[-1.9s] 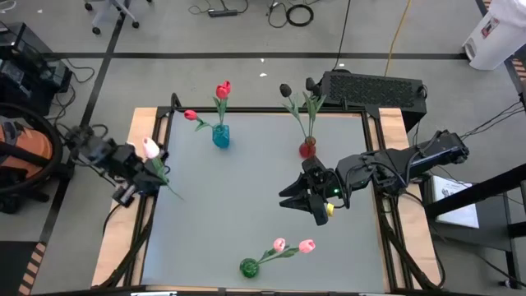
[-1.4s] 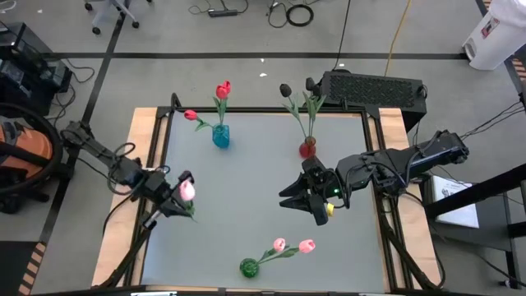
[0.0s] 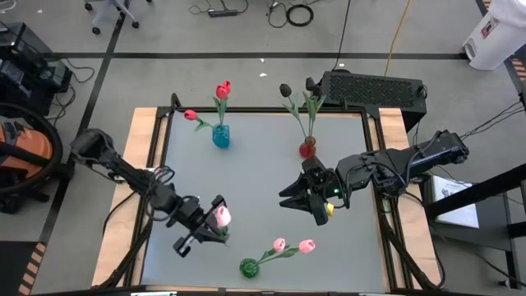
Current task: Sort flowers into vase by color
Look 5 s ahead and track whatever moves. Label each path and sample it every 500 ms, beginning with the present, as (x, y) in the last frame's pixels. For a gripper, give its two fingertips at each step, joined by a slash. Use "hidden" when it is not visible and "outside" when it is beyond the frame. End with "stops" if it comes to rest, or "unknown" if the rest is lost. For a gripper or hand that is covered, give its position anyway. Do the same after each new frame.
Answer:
pink tulip: (224, 223) (228, 226) (235, 237) (242, 249) (248, 259) (249, 255) (252, 252) (254, 255) (257, 257) (260, 259) (262, 260)
robot's left gripper: (225, 244)/(224, 244) (231, 245)/(230, 246) (230, 258)/(230, 259) (238, 271)/(237, 271) (244, 272)/(243, 273) (246, 268)/(245, 269) (249, 272)/(248, 273) (251, 273)/(250, 274) (253, 271)/(252, 272) stops

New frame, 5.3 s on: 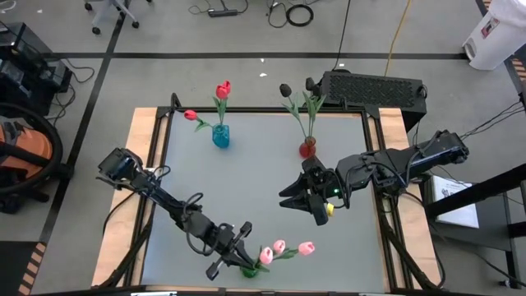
pink tulip: (263, 261) (264, 263) (264, 266) (263, 266) (262, 266) (276, 265) (285, 262) stops
robot's left gripper: (255, 270)/(254, 271) (255, 271)/(255, 272) (254, 273)/(253, 274) (254, 273)/(253, 274) (254, 272)/(253, 275) (256, 268)/(251, 276) (257, 265)/(252, 273) (250, 251)/(246, 259) (227, 222)/(224, 231) (199, 192)/(196, 201) (176, 172)/(173, 180)

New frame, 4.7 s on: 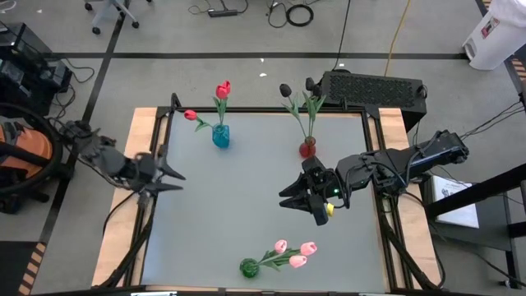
robot's left gripper: (188, 182)/(185, 190) (174, 170)/(170, 179) stops

